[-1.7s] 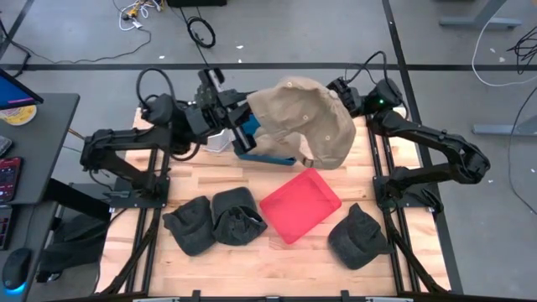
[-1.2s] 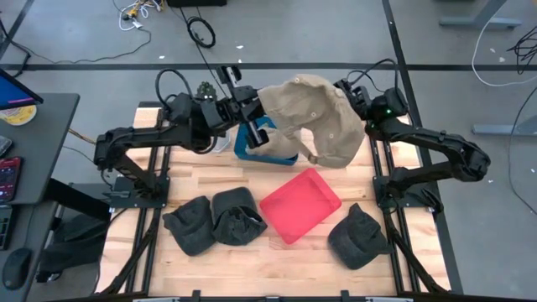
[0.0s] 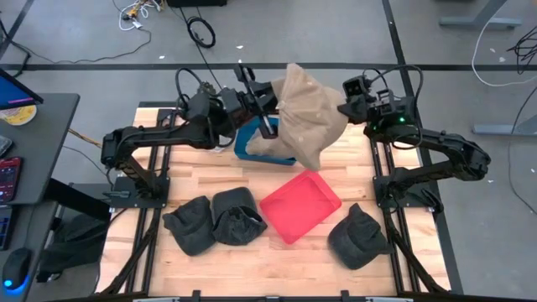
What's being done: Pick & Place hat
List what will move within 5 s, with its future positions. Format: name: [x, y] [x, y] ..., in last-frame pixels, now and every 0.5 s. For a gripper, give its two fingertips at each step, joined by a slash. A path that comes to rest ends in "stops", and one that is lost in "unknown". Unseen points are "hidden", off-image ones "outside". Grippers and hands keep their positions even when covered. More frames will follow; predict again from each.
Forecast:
beige cap: [306, 114] [307, 103] [307, 92] [308, 81] [293, 104] [277, 127] [271, 133] [277, 112] [284, 122] [270, 134] [269, 138]
robot's left gripper: [288, 80]/[289, 83] [294, 88]/[297, 95] [285, 100]/[292, 114] [276, 114]/[282, 128] [244, 94]/[249, 108] [244, 97]/[249, 111] [245, 99]/[251, 113] [245, 101]/[250, 114] [245, 100]/[250, 114] [246, 103]/[251, 116] [246, 107]/[251, 121]
robot's right gripper: [337, 110]/[336, 110] [344, 104]/[344, 104] [351, 91]/[350, 91] [337, 81]/[337, 81] [314, 98]/[314, 98] [295, 120]/[295, 120] [287, 123]/[287, 123] [297, 107]/[297, 107] [303, 117]/[304, 117] [287, 130]/[287, 130] [287, 129]/[287, 130]

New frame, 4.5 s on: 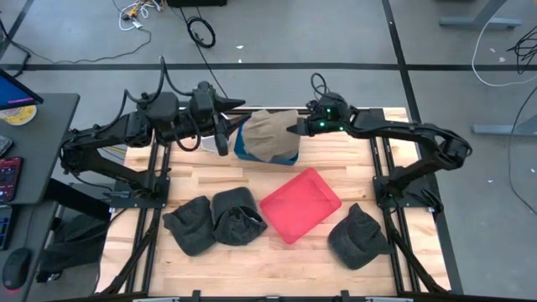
robot's left gripper: [246, 103]/[251, 116] [246, 107]/[251, 121] [247, 108]/[251, 122] [247, 108]/[251, 122] [248, 108]/[253, 121] [255, 112]/[259, 125] stops
robot's right gripper: [287, 130]/[287, 130] [287, 129]/[287, 130] [289, 126]/[289, 126] [286, 128]/[286, 129] [288, 131]/[288, 131] [286, 132]/[286, 132] [283, 137]/[283, 137] [289, 144]/[289, 144] [290, 138]/[291, 138] [287, 139]/[294, 141] [300, 137]/[310, 139]

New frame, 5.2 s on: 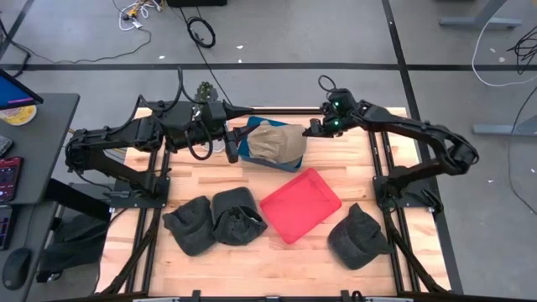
robot's left gripper: [254, 110]/[259, 123] [254, 110]/[259, 123] [254, 110]/[259, 123] [254, 110]/[259, 123] [254, 110]/[259, 123] [251, 122]/[256, 134] [238, 161]/[242, 170] [212, 189]/[223, 193] [208, 196]/[220, 199] stops
robot's right gripper: [302, 135]/[312, 136] [304, 135]/[305, 135] [300, 139]/[300, 139] [302, 135]/[302, 135] [299, 136]/[299, 136] [300, 130]/[300, 130] [309, 134]/[310, 134] stops

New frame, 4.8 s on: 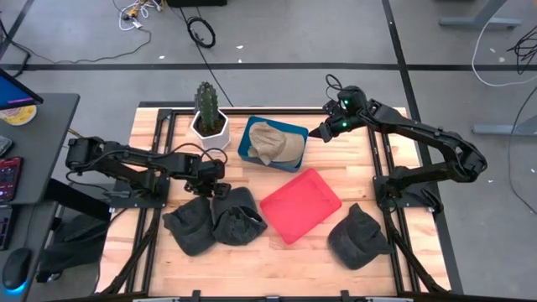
dark gray cap: [237, 217] [237, 217] [232, 227] [240, 221] [241, 210] [253, 186] [262, 160] [257, 128] [252, 95] [249, 69] [254, 71]
robot's left gripper: [212, 197]/[223, 200] [212, 200]/[223, 203] [223, 204]/[223, 204] [234, 197]/[235, 198] [234, 187]/[234, 187] [244, 164]/[244, 164] [251, 143]/[252, 144] [253, 111]/[253, 112] [234, 81]/[235, 81] [258, 87]/[258, 87] [262, 87]/[263, 87]
robot's right gripper: [309, 135]/[311, 133] [309, 134]/[311, 132] [309, 134]/[311, 132] [309, 134]/[312, 133] [309, 135]/[312, 133] [309, 137]/[311, 135] [305, 137]/[307, 137] [306, 136]/[307, 136] [300, 123]/[301, 125] [302, 98]/[297, 105] [301, 88]/[289, 107]

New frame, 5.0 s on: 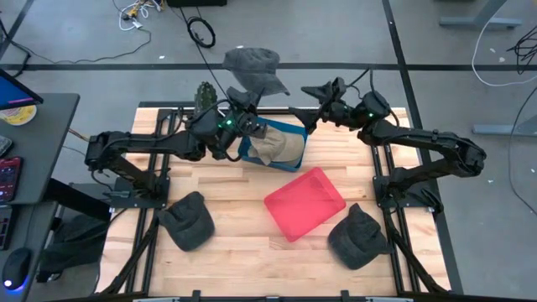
dark gray cap: [254, 71] [259, 72] [265, 79] [272, 79] [280, 79] [286, 80] [287, 85] [281, 106] [278, 127] [276, 135] [273, 139]
robot's left gripper: [262, 87]/[263, 87] [266, 89]/[266, 90] [273, 95]/[273, 96] [273, 97]/[274, 99] [264, 101]/[267, 106] [250, 106]/[256, 111] [221, 92]/[229, 96] [220, 95]/[227, 99] [240, 107]/[242, 112] [261, 121]/[259, 128] [261, 130]/[253, 138]
robot's right gripper: [301, 88]/[289, 107] [294, 84]/[285, 98] [290, 88]/[286, 95] [288, 91]/[288, 91] [296, 82]/[296, 82] [315, 96]/[315, 96] [314, 108]/[314, 108] [312, 128]/[312, 128] [314, 147]/[313, 147] [312, 153]/[311, 154] [307, 155]/[306, 155]

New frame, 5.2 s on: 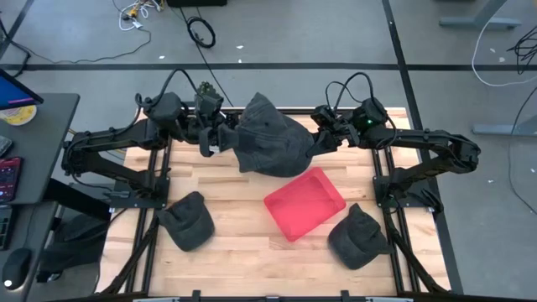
dark gray cap: [272, 140] [270, 138] [262, 127] [253, 117] [253, 113] [264, 118] [276, 125] [287, 119] [299, 110] [302, 134] [306, 170]
robot's left gripper: [260, 132]/[255, 138] [259, 134]/[259, 134] [260, 126]/[260, 126] [249, 100]/[249, 100] [259, 103]/[259, 103] [271, 109]/[271, 110] [284, 117]/[284, 117] [286, 120]/[287, 124] [281, 129]/[284, 138] [244, 103]/[249, 115] [246, 112]/[252, 124]
robot's right gripper: [307, 155]/[306, 155] [307, 153]/[306, 153] [311, 142]/[301, 144] [303, 118]/[295, 121] [297, 114]/[290, 117] [296, 111]/[288, 115] [299, 117]/[289, 121] [299, 118]/[298, 118] [316, 100]/[316, 100] [312, 121]/[312, 121] [311, 166]/[311, 166]

